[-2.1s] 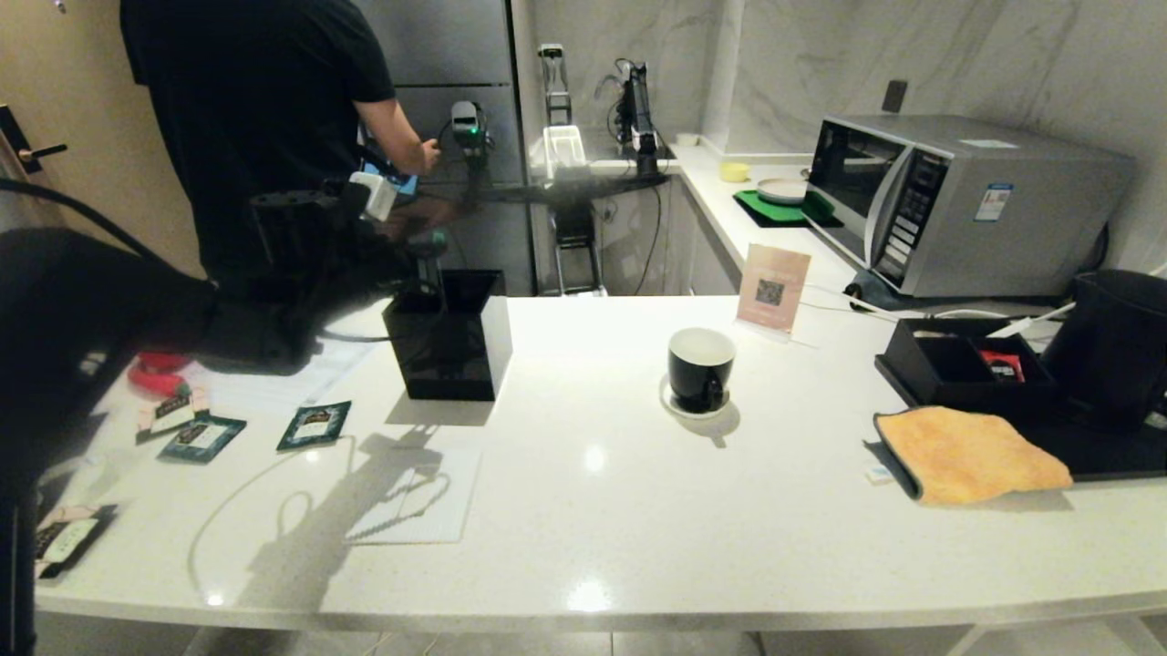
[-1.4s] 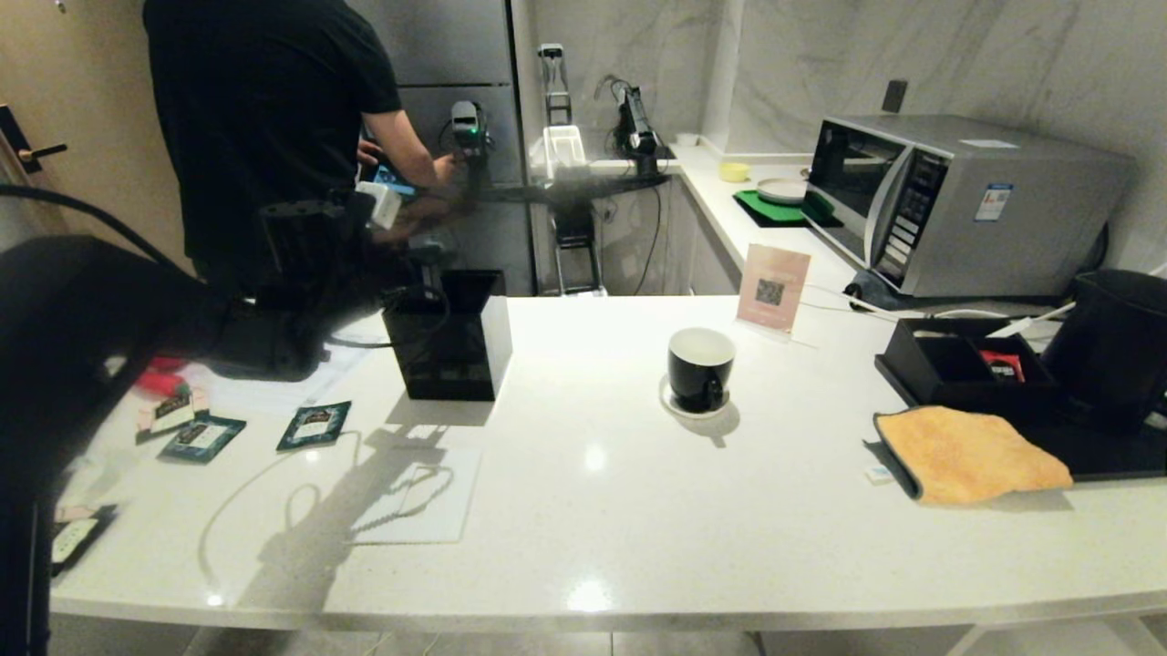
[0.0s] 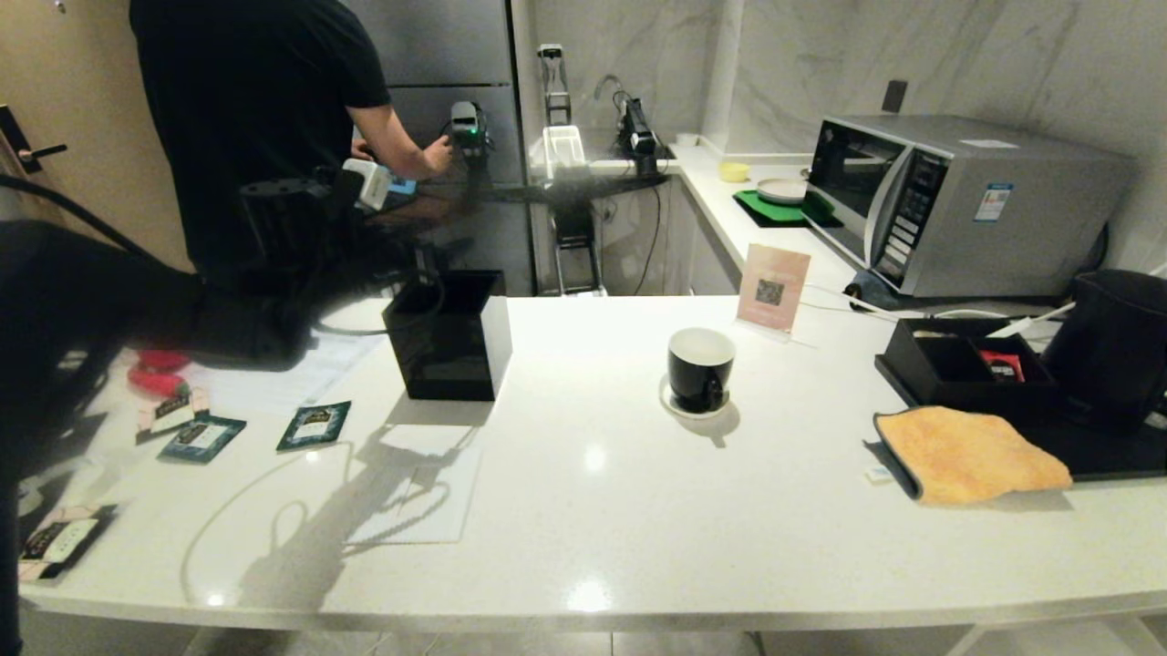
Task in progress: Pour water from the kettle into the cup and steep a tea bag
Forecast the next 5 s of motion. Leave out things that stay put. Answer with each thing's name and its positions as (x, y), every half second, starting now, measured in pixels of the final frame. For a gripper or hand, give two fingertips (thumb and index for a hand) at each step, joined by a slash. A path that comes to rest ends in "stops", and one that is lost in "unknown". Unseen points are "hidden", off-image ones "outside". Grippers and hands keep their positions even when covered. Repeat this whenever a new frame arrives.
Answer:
hand on the right: (445, 137)/(452, 148) (426, 126)/(435, 135) (412, 129)/(421, 140) (420, 130)/(431, 141) (426, 129)/(437, 140) (416, 119)/(427, 130) (413, 124)/(422, 135) (426, 143)/(434, 153) (440, 158)/(447, 167) (444, 164)/(449, 173) (450, 168)/(456, 177)
hand on the left: (361, 151)/(370, 146) outside outside outside outside outside outside (352, 157)/(362, 149) (369, 161)/(380, 152) (374, 164)/(385, 155) (379, 166)/(390, 159)
robot's left gripper: (414, 220)/(473, 231) (407, 198)/(473, 209) (403, 185)/(447, 192) (428, 189)/(430, 189) (419, 230)/(421, 230) (368, 287)/(370, 288) (283, 399)/(286, 400) (151, 583)/(154, 583) outside outside outside

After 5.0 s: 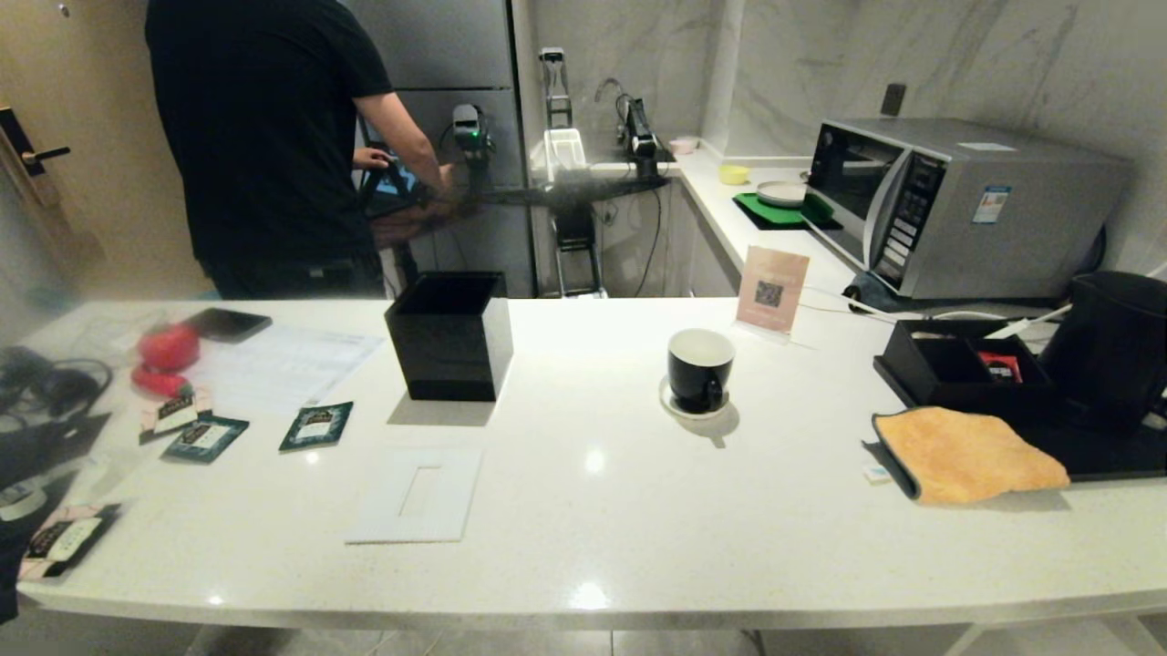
hand on the right: (450, 168)/(456, 177) (444, 148)/(450, 159) (437, 140)/(445, 151) (449, 153)/(456, 164) (459, 161)/(467, 172) stops
robot's left gripper: outside outside (96, 638)/(99, 638) (160, 568)/(163, 568) (248, 479)/(251, 479) (317, 466)/(319, 466) (314, 487)/(316, 488) (325, 489)/(326, 490) (335, 488)/(336, 490) (375, 472)/(375, 473) (393, 477)/(394, 479)

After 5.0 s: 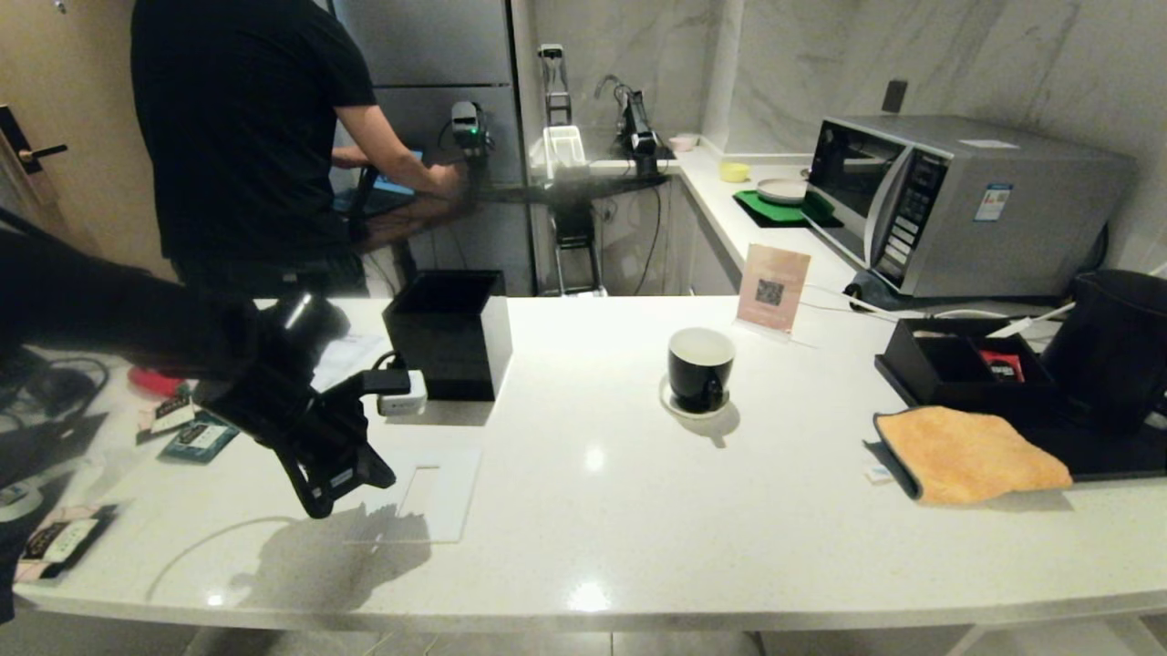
hand on the right: (459, 166)/(467, 177) (458, 169)/(466, 180) (455, 158)/(463, 169) (438, 138)/(446, 149) (404, 125)/(416, 137) (396, 129)/(408, 142) (412, 142)/(423, 155) (422, 144)/(433, 159) (418, 136)/(429, 150) (398, 116)/(409, 128) (369, 100)/(380, 112)
hand on the left: (363, 164)/(374, 157) (365, 164)/(376, 157) (359, 162)/(369, 155) (348, 159)/(359, 151) outside outside outside (340, 148)/(351, 146) (343, 148)/(354, 148) outside outside
robot's left gripper: (393, 477)/(394, 479) (390, 469)/(395, 512) (408, 463)/(409, 527) (405, 479)/(392, 555) (410, 484)/(392, 563) (421, 482)/(402, 560) (428, 486)/(408, 564) (419, 485)/(395, 563) (417, 482)/(392, 561) (413, 497)/(399, 541) (409, 508)/(403, 527)

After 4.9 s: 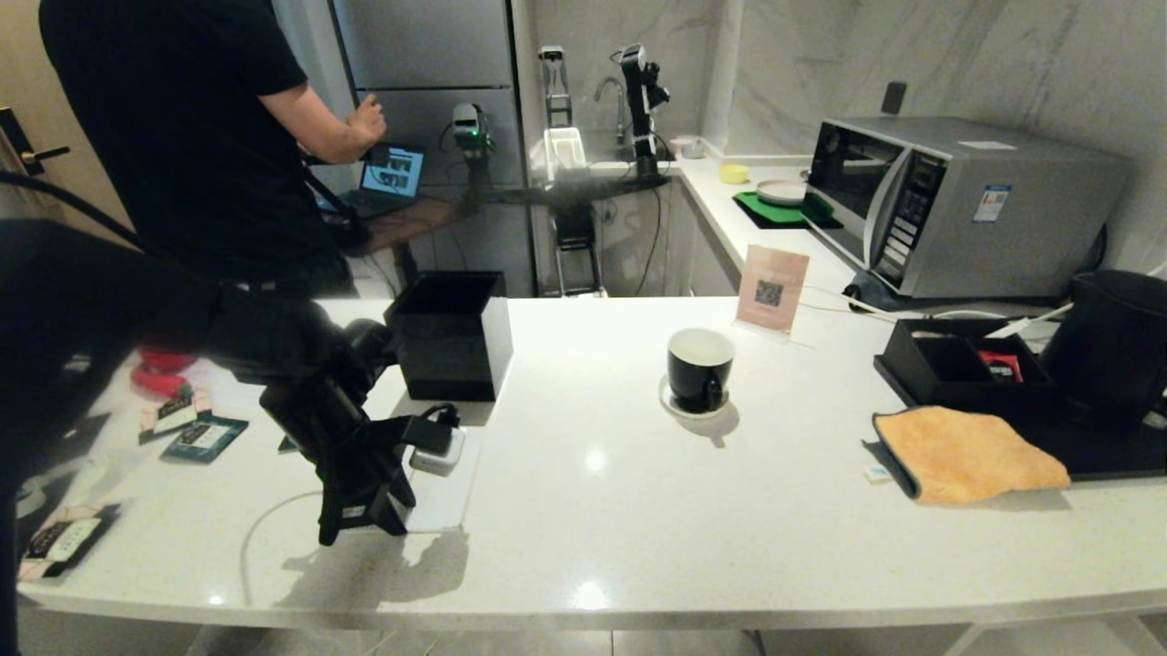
white square lid with slot: (416, 483) (416, 482) (416, 477) (416, 471) (430, 451) (441, 436) stops
hand on the right: (372, 98)/(383, 109) (355, 119)/(366, 133) (363, 159)/(372, 168) (361, 164)/(365, 176) (363, 166)/(370, 177) (365, 166)/(375, 176) (367, 162)/(377, 171) outside outside (321, 222)/(316, 240) (334, 232)/(325, 251)
robot's left gripper: (409, 507)/(403, 527) (409, 506)/(402, 525) (408, 497)/(401, 517) (406, 489)/(399, 509) (404, 484)/(399, 500) (397, 488)/(396, 490) (396, 485)/(396, 488) (395, 478)/(394, 480) (405, 458)/(405, 460) (418, 456)/(415, 471) (430, 441)/(418, 492)

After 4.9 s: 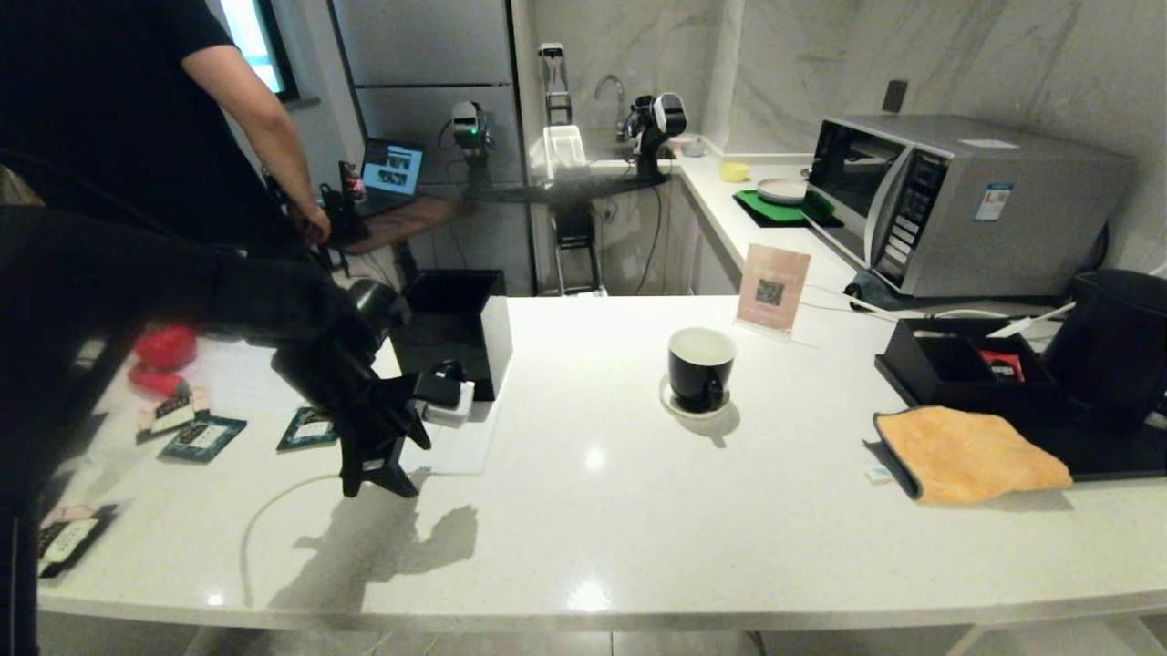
hand on the right: (326, 224)/(317, 244) (354, 253)/(346, 270) (372, 273)/(365, 289) (370, 273)/(363, 290) outside outside outside outside outside outside outside
robot's left gripper: (426, 444)/(417, 490) (438, 430)/(426, 491) (445, 418)/(434, 483) (444, 425)/(433, 488) (442, 432)/(430, 496) (445, 437)/(431, 501) (443, 447)/(434, 487) (440, 458)/(436, 474) (441, 458)/(437, 474) stops

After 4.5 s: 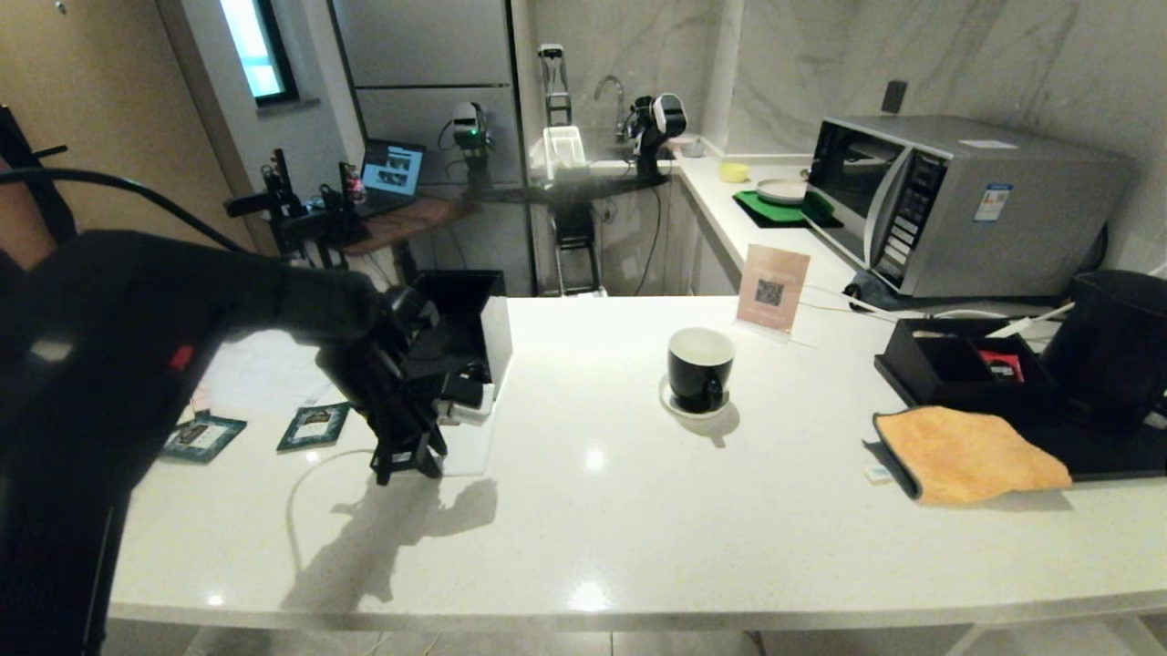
robot's left gripper: (444, 453)/(440, 470) (444, 450)/(440, 467) (438, 455)/(438, 456) (433, 454)/(433, 456) (423, 458)/(422, 461) (405, 470)/(404, 472) (364, 480)/(364, 483) (305, 488)/(306, 491) (234, 572)/(236, 574) outside outside

